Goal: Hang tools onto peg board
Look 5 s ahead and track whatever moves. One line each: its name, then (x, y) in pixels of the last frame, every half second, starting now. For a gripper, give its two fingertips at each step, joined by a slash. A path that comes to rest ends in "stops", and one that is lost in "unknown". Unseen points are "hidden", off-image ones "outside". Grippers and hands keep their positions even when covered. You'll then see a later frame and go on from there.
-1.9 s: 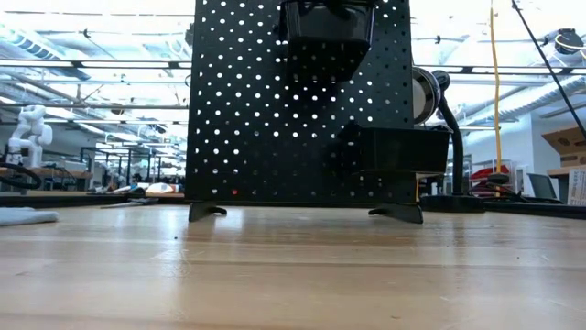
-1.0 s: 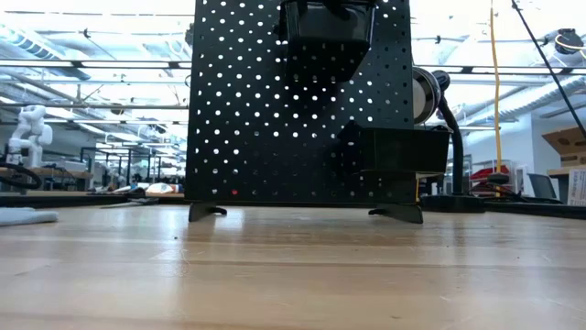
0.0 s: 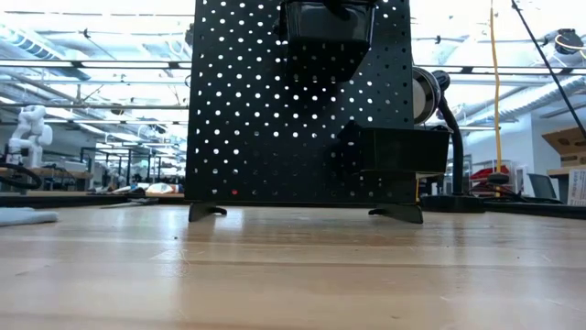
left gripper: outside outside outside outside outside outside (174, 7)/(165, 0) (185, 21)/(177, 6) (207, 12)/(199, 1) stops

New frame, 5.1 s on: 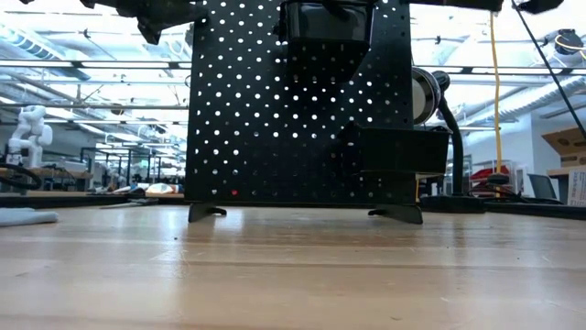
left gripper: (208, 14)/(201, 1) (208, 14)/(201, 1) (208, 14)/(201, 1) (208, 15)/(201, 1) (208, 15)/(201, 1) (208, 15)/(201, 1) (208, 15)/(201, 1) (223, 24)/(212, 8) (238, 22)/(229, 6) (250, 11)/(242, 1) (258, 6)/(250, 0)

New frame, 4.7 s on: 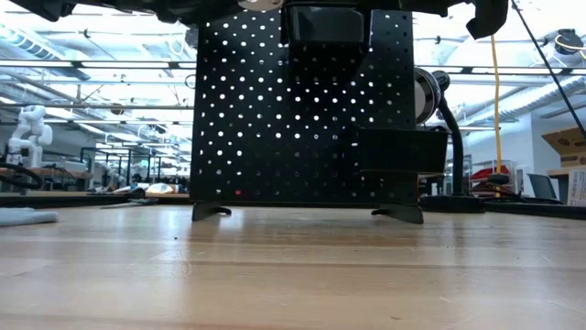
can opener with black handles: (269, 3) hidden hidden hidden hidden hidden hidden hidden (170, 39) (119, 162) (130, 175)
left gripper: (254, 6)/(244, 0) (261, 6)/(253, 0) (269, 6)/(262, 0) (272, 5)/(266, 0) (259, 1)/(253, 0) outside outside outside (115, 16)/(127, 8) (81, 122)/(101, 94) (89, 141)/(113, 111)
right gripper: (333, 5)/(337, 0) (334, 5)/(338, 0) (335, 5)/(339, 0) (337, 5)/(341, 0) (345, 6)/(349, 0) (353, 10)/(359, 0) (359, 12)/(366, 0) stops

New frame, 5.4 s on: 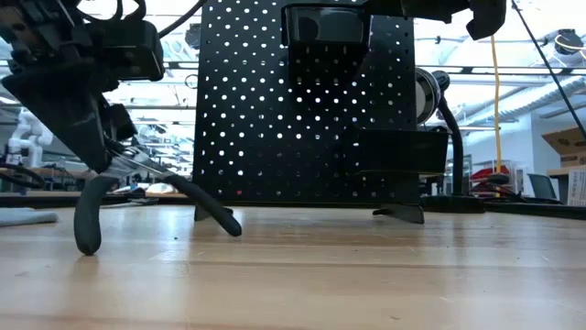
can opener with black handles: (145, 192) (161, 213) (174, 229) stops
left gripper: (103, 171)/(128, 140) (109, 135)/(141, 122) (114, 106)/(152, 107) outside outside outside outside outside outside outside outside

